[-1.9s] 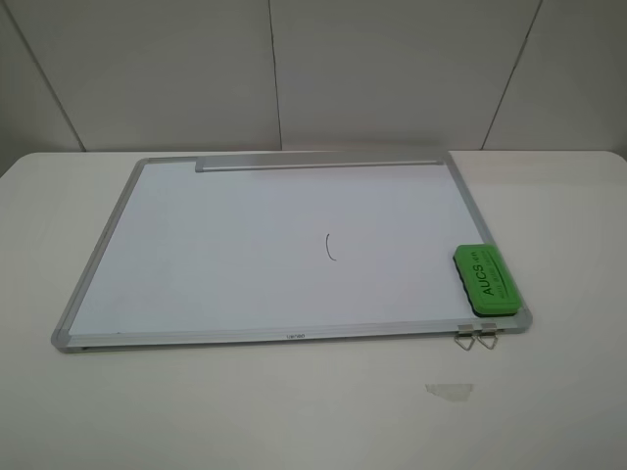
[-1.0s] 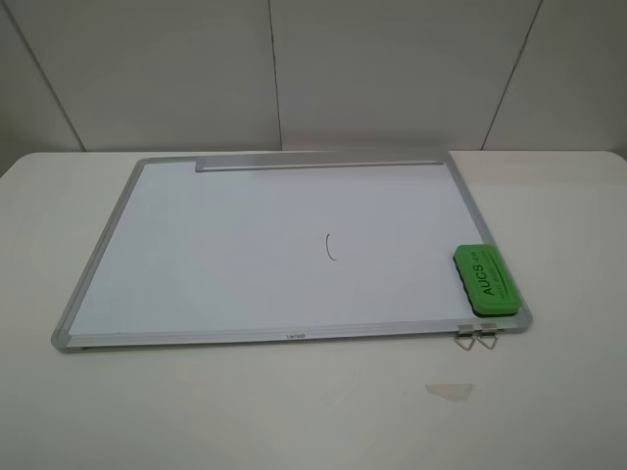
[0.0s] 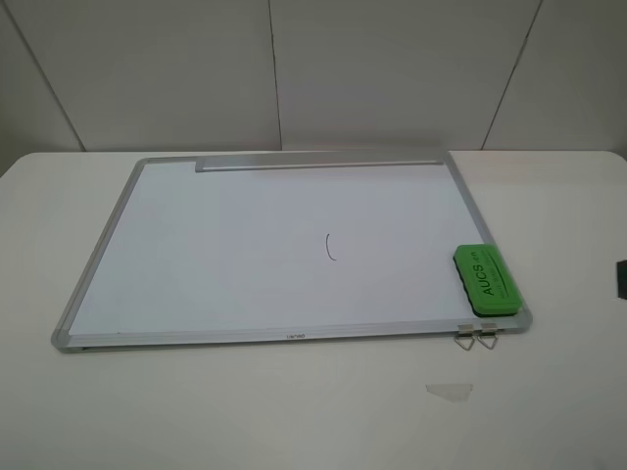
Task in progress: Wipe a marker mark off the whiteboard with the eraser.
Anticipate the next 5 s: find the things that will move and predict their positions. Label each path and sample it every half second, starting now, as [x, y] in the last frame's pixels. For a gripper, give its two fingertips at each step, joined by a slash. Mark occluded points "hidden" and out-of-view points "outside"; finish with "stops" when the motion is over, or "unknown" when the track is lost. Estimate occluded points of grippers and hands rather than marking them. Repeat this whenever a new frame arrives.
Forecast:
green whiteboard eraser: [487, 280] [487, 280] [487, 280] [487, 280] [487, 280] [487, 280] [487, 281] [492, 270] [468, 229] [388, 225] [341, 240]
black robot gripper: outside outside [479, 249]/[548, 239] [470, 262]/[534, 252] [461, 276]/[520, 266] [456, 285]/[510, 274] [460, 283]/[508, 273] [467, 273]/[513, 262] [442, 234]/[489, 219] [363, 232]/[405, 212] [319, 247]/[354, 227]

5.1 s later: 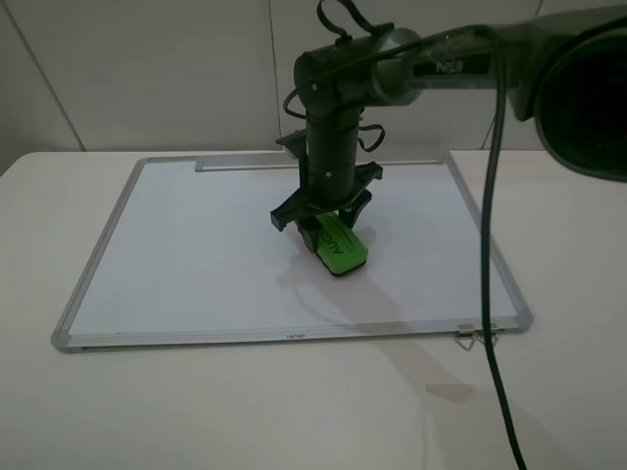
green whiteboard eraser: [335, 243] [338, 244] [368, 229] [382, 229] [278, 275] [315, 257] [372, 210] [430, 161] [453, 203] [475, 249] [479, 263]
black robot gripper: [313, 250]/[348, 230] [316, 252]/[351, 232] [347, 235]/[382, 220] [361, 237]/[398, 221] [254, 284]/[296, 265] [295, 266]/[330, 245] [349, 217]/[389, 200] [404, 167]/[447, 155] [427, 207]/[472, 198] [449, 251]/[496, 245] [453, 264]/[501, 259]

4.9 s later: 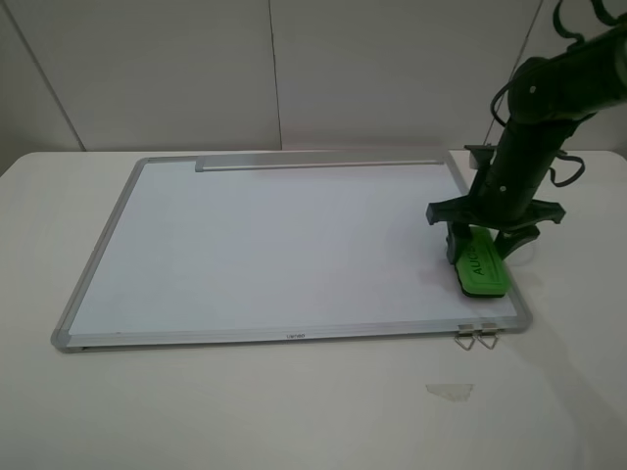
black robot gripper: [453, 263]/[501, 258] [453, 265]/[501, 260] [454, 266]/[503, 261] [468, 260]/[532, 253] [493, 253]/[571, 243] [527, 246]/[613, 235] outside outside outside outside outside

